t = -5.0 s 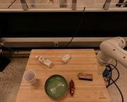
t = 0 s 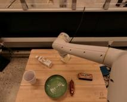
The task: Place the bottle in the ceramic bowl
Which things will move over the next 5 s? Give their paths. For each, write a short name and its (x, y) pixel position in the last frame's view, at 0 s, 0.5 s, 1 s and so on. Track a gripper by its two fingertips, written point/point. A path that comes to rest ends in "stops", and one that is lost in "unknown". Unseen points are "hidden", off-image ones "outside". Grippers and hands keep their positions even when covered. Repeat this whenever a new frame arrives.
robot's right gripper: (67, 63)/(60, 52) (65, 62)/(58, 52) (63, 62)/(56, 52) (61, 61)/(54, 52) (61, 61)/(53, 53) (62, 61)/(53, 53) (61, 61)/(53, 54) (62, 62)/(52, 55) (62, 62)/(52, 55) (62, 62)/(52, 56) (62, 62)/(52, 57)

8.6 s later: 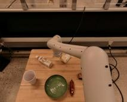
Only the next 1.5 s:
robot's right gripper: (64, 63)/(54, 60) (64, 63)/(53, 60) (61, 61)/(50, 59) (54, 59)/(42, 60)

